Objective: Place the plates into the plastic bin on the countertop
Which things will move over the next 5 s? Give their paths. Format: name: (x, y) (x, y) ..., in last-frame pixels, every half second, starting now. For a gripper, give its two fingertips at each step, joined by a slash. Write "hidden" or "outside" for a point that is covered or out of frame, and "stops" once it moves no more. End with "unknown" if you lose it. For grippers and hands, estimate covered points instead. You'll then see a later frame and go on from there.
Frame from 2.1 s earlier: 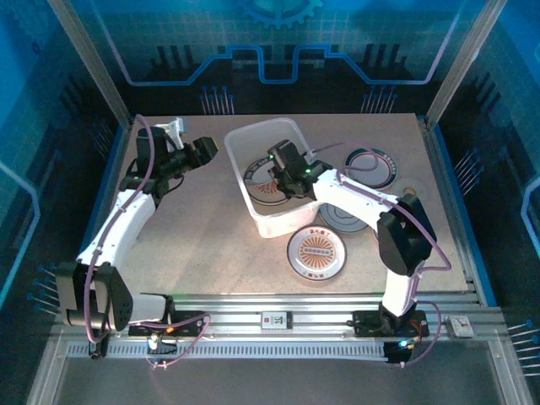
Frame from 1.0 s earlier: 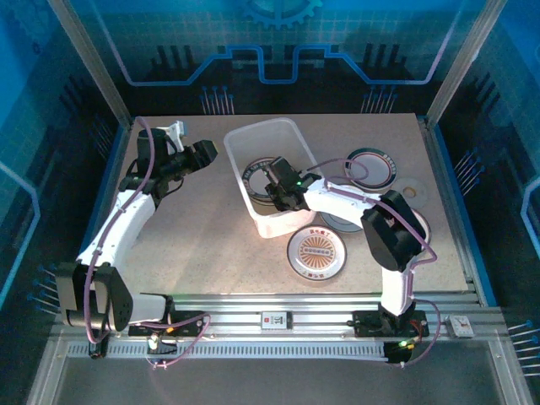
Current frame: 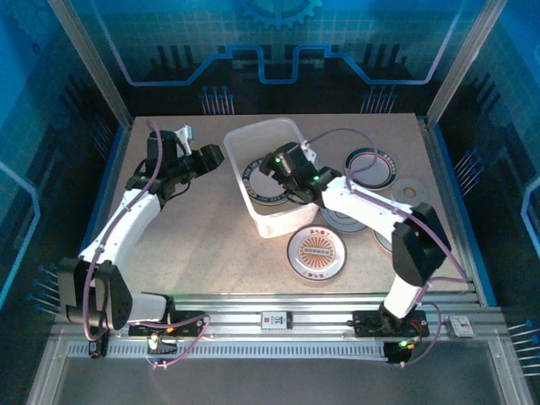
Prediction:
white plastic bin: (275, 176) (275, 176) (275, 176) (275, 176) (268, 180) (264, 183) stops
plate with orange sunburst: (316, 252) (316, 252) (316, 252) (316, 252) (317, 255) (317, 256) (318, 256) (319, 256) (314, 254) (313, 251) (326, 232)
robot's left gripper: (207, 160)/(221, 153) (219, 175)/(234, 168) (235, 184)/(250, 179) (240, 181)/(247, 179) (232, 179)/(236, 177) (224, 181)/(230, 178) (224, 183)/(231, 181) stops
robot's right gripper: (269, 165)/(293, 181) (299, 159)/(322, 166) (347, 204)/(368, 212) (343, 237)/(364, 246) (339, 246)/(356, 254) (337, 248)/(351, 254) (339, 249)/(350, 254) (340, 249)/(349, 253) (338, 249)/(342, 251) (341, 244)/(342, 245) (350, 234)/(351, 234)

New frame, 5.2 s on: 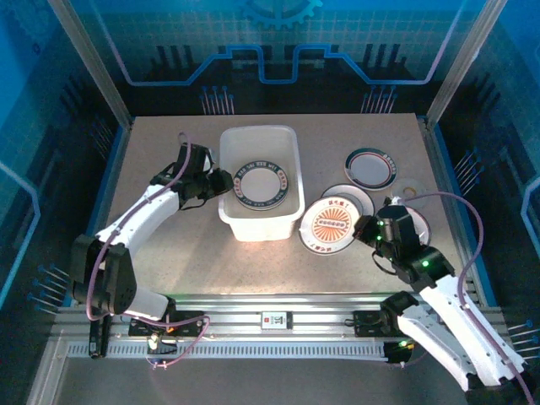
plate with orange sunburst: (331, 224) (351, 192) (315, 169) (284, 166) (268, 172) (265, 177) (263, 184) (262, 187) stops
robot's left gripper: (225, 186)/(231, 183) (229, 191)/(234, 188) (236, 199)/(242, 195) (231, 191)/(243, 186) (206, 172)/(220, 165) (208, 173)/(221, 166) (209, 174)/(222, 168) (209, 176)/(222, 170) stops
robot's right gripper: (360, 221)/(360, 221) (382, 191)/(383, 192) (351, 160)/(352, 160) (311, 167)/(312, 167) (295, 173)/(295, 173) (291, 180)/(291, 181) (289, 188)/(289, 188) (286, 194)/(287, 194) (284, 196)/(285, 197) (281, 195)/(285, 203) (274, 186)/(290, 209)

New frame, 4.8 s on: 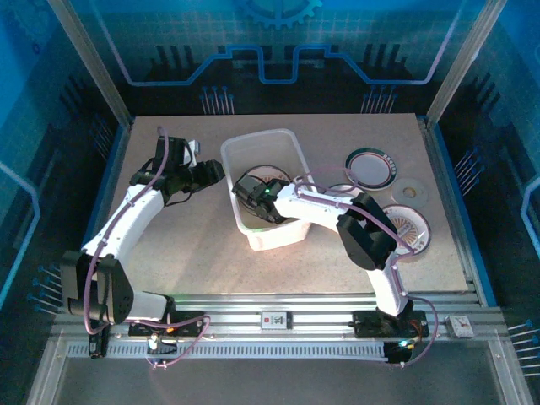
white plate with thin dark rim and emblem: (346, 208) (346, 208) (346, 208) (346, 208) (346, 208) (346, 208) (346, 208) (343, 206) (345, 207) (353, 204) (350, 170)
robot's right gripper: (276, 189)/(288, 207) (268, 171)/(292, 191) (287, 160)/(317, 172) (369, 190)/(387, 208) (358, 217)/(370, 233) (352, 222)/(362, 236) (352, 224)/(359, 234) (353, 224)/(356, 228) (357, 223)/(357, 224) (367, 221)/(367, 222) (379, 195)/(379, 195)

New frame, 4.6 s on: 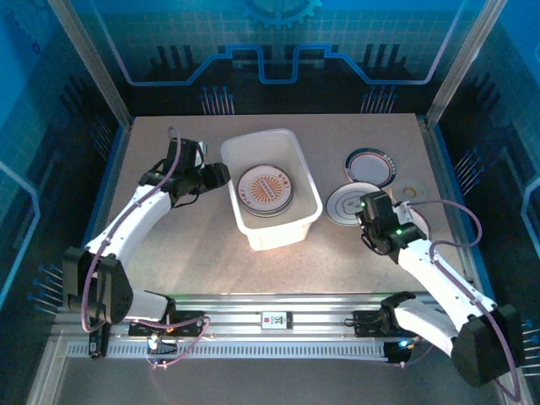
white plate with thin dark rim and emblem: (354, 203) (348, 162) (316, 149) (281, 154) (269, 162) (267, 171) (266, 175) (265, 174) (263, 180) (263, 183) (264, 185)
robot's left gripper: (212, 181)/(226, 175) (214, 180)/(228, 174) (215, 178)/(229, 174) (207, 175)/(221, 170) stops
robot's right gripper: (369, 219)/(370, 219) (379, 184)/(379, 185) (332, 161)/(332, 161) (303, 166)/(303, 167) (286, 178)/(287, 178) (285, 189)/(286, 190) (282, 187)/(282, 188) (279, 187)/(279, 188) (276, 193)/(276, 194) (275, 196)/(276, 198) (271, 196)/(276, 205)

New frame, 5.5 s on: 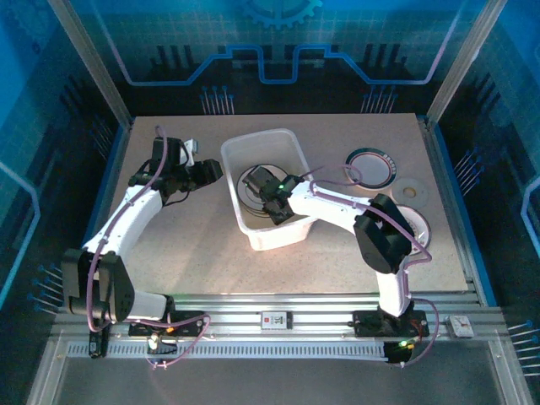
plate with green and red rim: (370, 169) (370, 169) (370, 169) (370, 169) (370, 169) (370, 169) (370, 169) (370, 169) (368, 167) (364, 165) (359, 170)
robot's left gripper: (207, 177)/(220, 171) (207, 177)/(220, 171) (208, 177)/(221, 172) (213, 169)/(226, 164) stops
robot's right gripper: (269, 192)/(280, 212) (265, 172)/(286, 191) (286, 141)/(309, 151) (371, 150)/(388, 162) (375, 166)/(393, 175) (375, 180)/(388, 193) (373, 183)/(382, 197) (372, 186)/(378, 198) (372, 186)/(376, 195) (372, 185)/(373, 186) (369, 189)/(370, 190)

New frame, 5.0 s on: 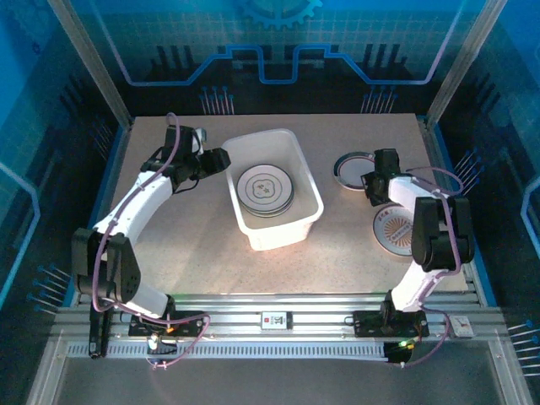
plate with green and red rim: (359, 170) (359, 175) (366, 165) (355, 147) (332, 145) (306, 156) (279, 168) (267, 173) (266, 174) (265, 176) (262, 179)
robot's right gripper: (369, 189)/(369, 190) (370, 189)/(370, 189) (376, 184)/(376, 184) (374, 167)/(374, 167) (337, 159)/(338, 159) (301, 172)/(302, 172) (289, 179)/(289, 179) (283, 187)/(283, 188) (281, 187)/(281, 187) (279, 188)/(279, 188) (277, 191)/(277, 191)

